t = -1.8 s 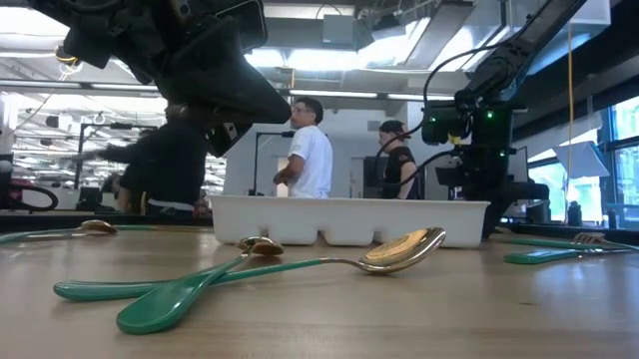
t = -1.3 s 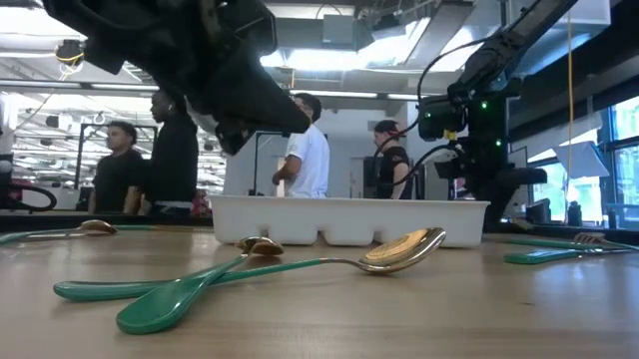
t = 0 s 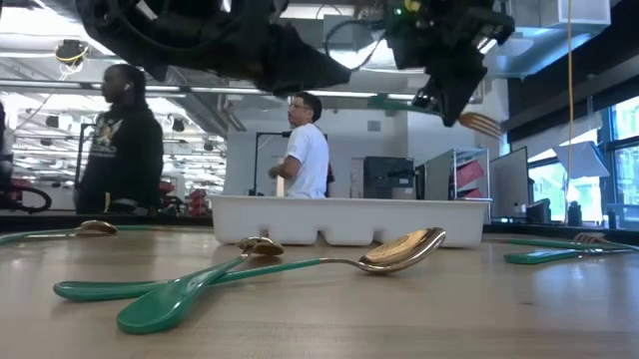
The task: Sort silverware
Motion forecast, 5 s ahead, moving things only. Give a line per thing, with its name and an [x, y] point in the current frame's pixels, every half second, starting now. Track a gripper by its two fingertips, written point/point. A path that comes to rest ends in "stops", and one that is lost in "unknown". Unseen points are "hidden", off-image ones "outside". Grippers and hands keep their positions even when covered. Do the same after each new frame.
gold fork with green handle: [434, 113] [414, 92] [406, 85] [406, 84] [405, 83] [405, 83] [405, 82] [406, 83] [406, 88] [406, 96] [383, 112]
robot's left gripper: [351, 77]/[353, 72] [354, 61]/[356, 58] [359, 56]/[360, 54] [359, 72]/[359, 72] [358, 76]/[359, 75] [358, 75]/[359, 74] [359, 73]/[359, 73] [359, 73]/[359, 73] [357, 79]/[357, 78] [353, 92]/[353, 92] [348, 101]/[348, 101]
robot's right gripper: [449, 122]/[449, 123] [428, 98]/[427, 99] [419, 94]/[418, 95] [419, 94]/[419, 96] [419, 94]/[418, 96] [419, 94]/[418, 96] [420, 94]/[419, 95] [419, 95]/[418, 97] [420, 91]/[415, 99] [419, 104]/[412, 115] [439, 129]/[430, 133]

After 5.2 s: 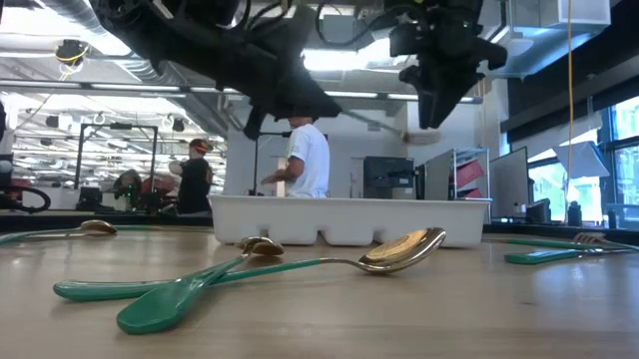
gold fork with green handle: [367, 121] [326, 143] hidden hidden hidden hidden hidden hidden hidden hidden hidden
robot's left gripper: [339, 114]/[339, 114] [311, 131]/[311, 131] [357, 78]/[357, 78] [395, 78]/[395, 78] [377, 72]/[377, 72] [401, 124]/[401, 124] [395, 129]/[395, 129] [376, 114]/[376, 114] [373, 84]/[373, 84] [374, 80]/[374, 80] [379, 77]/[379, 77]
robot's right gripper: [432, 128]/[424, 128] [422, 90]/[420, 87] [429, 79]/[431, 78] [429, 95]/[426, 101] [432, 133]/[427, 139] [433, 140]/[429, 145] [432, 135]/[431, 143] [413, 115]/[417, 128] [387, 79]/[390, 94] [375, 83]/[379, 98] [364, 85]/[366, 96]

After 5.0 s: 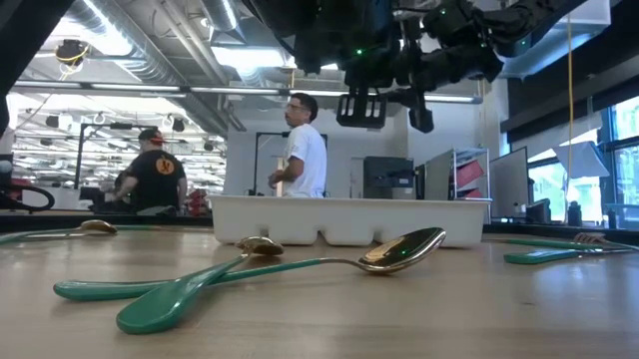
gold fork with green handle: hidden hidden hidden hidden hidden [391, 145] [381, 184] [383, 188] [386, 178] [407, 189] [408, 192]
white cutlery tray: [349, 221] [349, 221] [349, 221] [349, 221] [349, 221] [349, 221] [365, 222] [387, 222] stops
robot's left gripper: [379, 77]/[379, 77] [380, 83]/[381, 75] [404, 83]/[413, 62] [390, 53]/[404, 30] [296, 26]/[314, 11] [225, 50]/[241, 43] [209, 72]/[223, 68] stops
robot's right gripper: [364, 85]/[366, 96] [362, 81]/[363, 82] [361, 77]/[361, 78] [377, 88]/[377, 88] [382, 110]/[383, 111] [376, 151]/[377, 152] [364, 191]/[364, 192] [365, 197]/[366, 198] [383, 184]/[384, 185] [401, 203]/[402, 203] [403, 208]/[404, 208]

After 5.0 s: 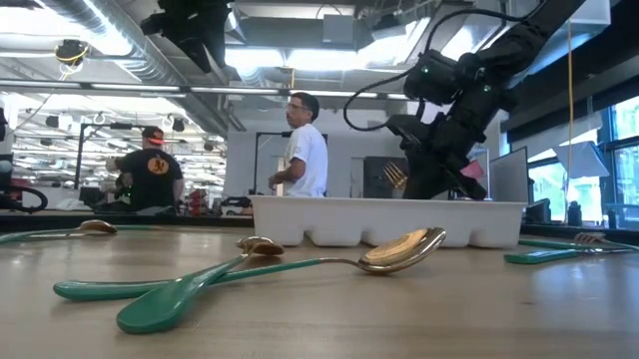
robot's left gripper: [210, 72]/[223, 68] [210, 72]/[223, 68] [208, 77]/[216, 70] [184, 108]/[186, 103] [188, 153]/[186, 150] [156, 203]/[155, 204] [152, 222]/[148, 224] [152, 227]/[148, 230] [151, 229]/[150, 229] [146, 229]/[146, 229] [143, 230]/[142, 230]
robot's right gripper: [403, 208]/[404, 208] [405, 220]/[411, 224] [398, 176]/[403, 181] [395, 79]/[397, 86] [411, 27]/[411, 35] [413, 25]/[413, 33] [413, 25]/[413, 33] stops

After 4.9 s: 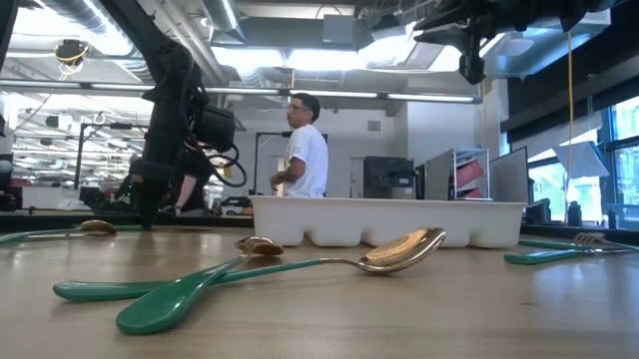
gold knife with green handle: [150, 228] [143, 228] [143, 228] [143, 228] [143, 228] [143, 228] [142, 228] [141, 228] [144, 228] [157, 226] [159, 207]
robot's left gripper: [144, 229]/[143, 229] [145, 229]/[143, 231] [148, 226]/[147, 227] [163, 219]/[163, 220] [156, 219]/[156, 220] [146, 230]/[145, 231] [141, 235]/[140, 237] [141, 236]/[141, 236] [151, 229]/[151, 229] [154, 226]/[154, 226] [149, 219]/[150, 219]

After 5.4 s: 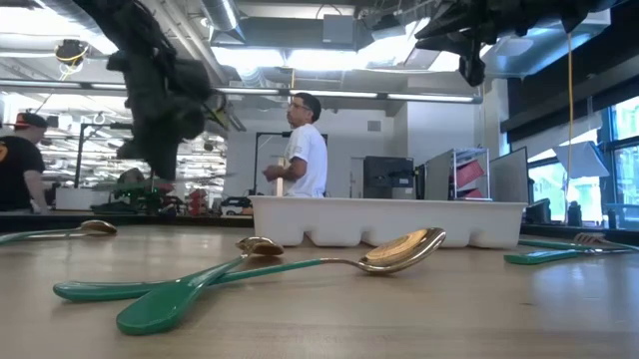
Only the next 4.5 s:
gold knife with green handle: [155, 186] [218, 132] [266, 136] [287, 176] hidden hidden hidden hidden hidden hidden
robot's left gripper: [168, 182]/[170, 182] [224, 128]/[226, 126] [278, 137]/[280, 135] [286, 190]/[289, 188] [281, 201]/[287, 196] [279, 202]/[290, 194] [294, 131]/[302, 121] [286, 86]/[291, 75] [263, 113]/[270, 103] [255, 121]/[261, 112]
robot's right gripper: [416, 38]/[416, 45] [416, 39]/[415, 46] [424, 45]/[424, 50] [435, 53]/[436, 58] [437, 59]/[438, 63] [437, 59]/[438, 63] [449, 66]/[450, 72] [484, 129]/[488, 134] [501, 178]/[506, 181] [510, 210]/[516, 212]

